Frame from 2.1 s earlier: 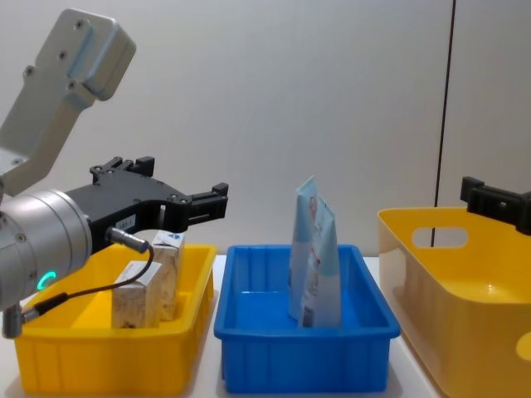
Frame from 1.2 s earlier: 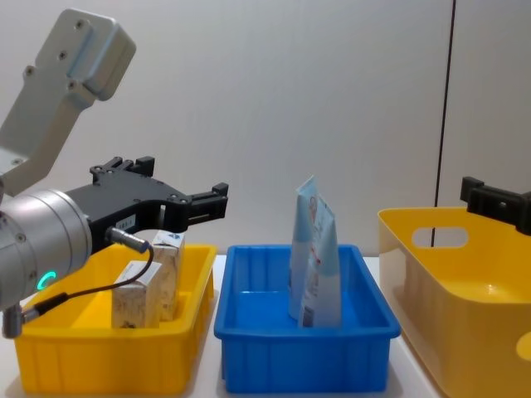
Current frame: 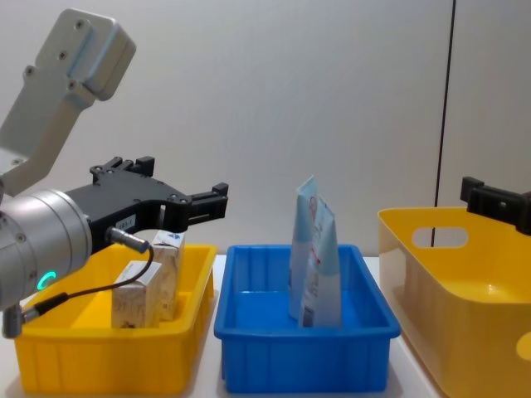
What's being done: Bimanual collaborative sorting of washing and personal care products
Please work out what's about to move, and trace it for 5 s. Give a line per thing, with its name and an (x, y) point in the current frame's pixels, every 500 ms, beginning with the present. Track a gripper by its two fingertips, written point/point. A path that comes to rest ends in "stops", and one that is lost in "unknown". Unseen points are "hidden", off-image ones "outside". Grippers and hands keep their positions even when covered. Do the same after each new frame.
white patterned tissue pack: (137, 305) (137, 305) (137, 305) (137, 305) (137, 305) (137, 305) (137, 305) (137, 305) (135, 304) (145, 299) (156, 294)
left gripper: (147, 166)/(222, 194) (143, 175)/(217, 203) (130, 202)/(203, 228) (115, 234)/(188, 257) (112, 255)/(183, 275) (105, 267)/(176, 285) (102, 273)/(174, 291) (104, 280)/(170, 295) (126, 287)/(159, 294) (135, 280)/(166, 287) (144, 273)/(172, 281)

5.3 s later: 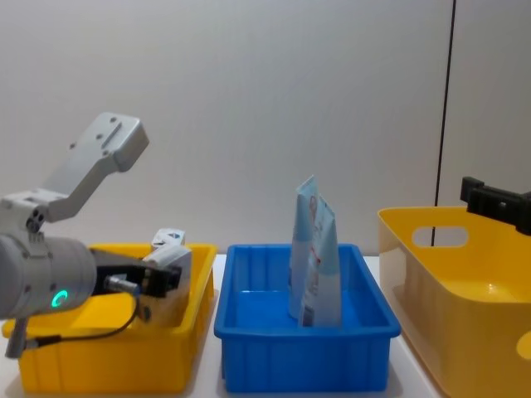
white patterned tissue pack: (162, 291) (161, 254) (155, 221) (150, 197) (190, 176) (243, 165) (299, 175) (333, 191) (347, 197) (351, 200) (352, 200)
shallow yellow ribbed bin: (114, 319) (122, 320) (128, 321) stops
left gripper: (149, 269)/(176, 277) (151, 229)/(175, 238) (147, 192)/(170, 202) (143, 166)/(163, 177) (178, 142)/(200, 154) (225, 126)/(249, 139) (276, 131)/(302, 147) (309, 141)/(335, 161) (324, 146)/(350, 167) (327, 148)/(353, 169) (328, 148)/(355, 169)

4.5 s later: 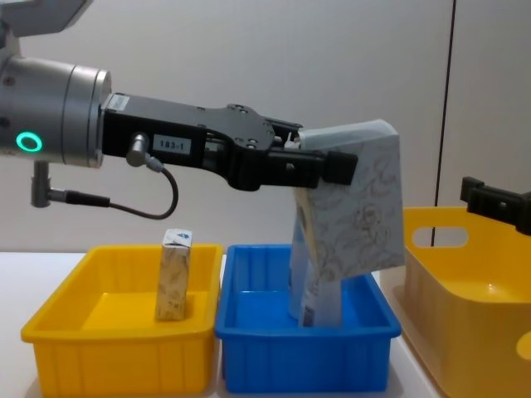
right gripper: (466, 189)/(529, 176) (463, 187)/(529, 174) (453, 178)/(520, 162) (451, 182)/(504, 155) (453, 207)/(484, 162) (436, 226)/(451, 167) (393, 225)/(410, 166) (358, 244)/(375, 181) (341, 249)/(356, 185) (341, 248)/(354, 186) (346, 245)/(355, 194)

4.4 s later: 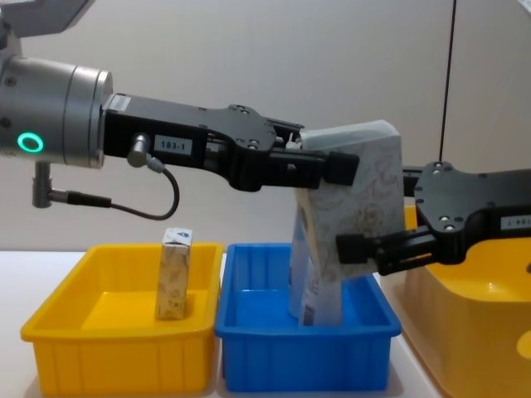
white patterned tissue pack: (353, 200) (354, 201) (355, 203) (356, 204) (364, 202) (372, 201) (387, 198) (428, 186) (467, 165) (506, 149) (529, 152)
left gripper: (329, 148)/(355, 169) (329, 148)/(356, 169) (330, 148)/(356, 169) (331, 148)/(357, 169) (320, 144)/(350, 170) (310, 140)/(344, 170) (297, 140)/(336, 172) (278, 155)/(321, 179) (272, 170)/(316, 191) (270, 181)/(315, 200) (269, 184)/(314, 202)
right gripper: (340, 249)/(353, 184) (345, 246)/(355, 192) (351, 243)/(357, 201) (356, 240)/(358, 209) (363, 239)/(366, 208) (371, 237)/(374, 207) (384, 233)/(389, 204) (421, 218)/(428, 196) (456, 195)/(467, 178) (493, 175)/(507, 163) (516, 168)/(529, 158)

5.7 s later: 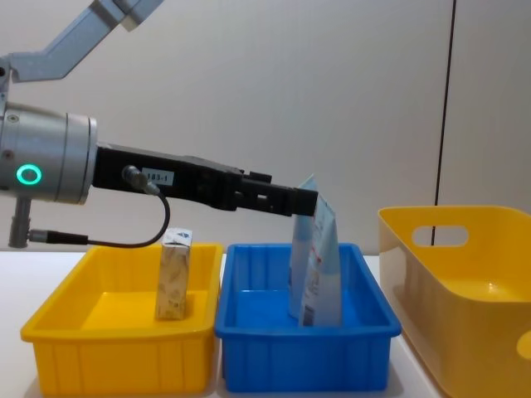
white patterned tissue pack: hidden hidden (529, 191) (529, 330) (529, 344) stops
right gripper: outside outside outside outside outside (482, 208)/(528, 192) (429, 224)/(504, 200) (377, 234)/(449, 209) (336, 248)/(404, 221) (304, 261)/(371, 231) (283, 264)/(350, 234)

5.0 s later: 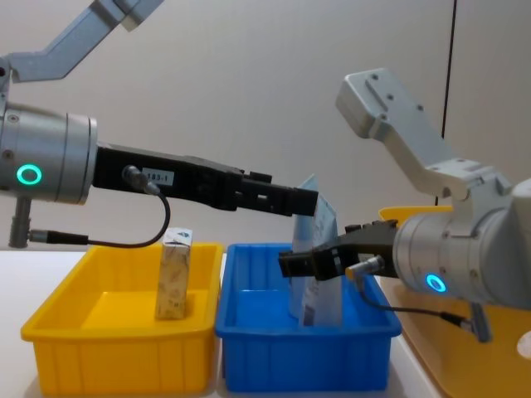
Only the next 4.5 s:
light blue cleanser tube: (320, 272) (320, 272) (320, 272) (322, 273) (334, 263) (365, 225) (410, 166) (445, 132) (441, 195) (437, 259)
right gripper: (282, 264)/(348, 235) (288, 257)/(345, 235) (297, 252)/(339, 236) (310, 247)/(332, 240) (325, 234)/(345, 227) (360, 190)/(381, 184) (409, 130)/(430, 124) (452, 85)/(474, 80) (474, 102)/(503, 96) (496, 119)/(529, 112)

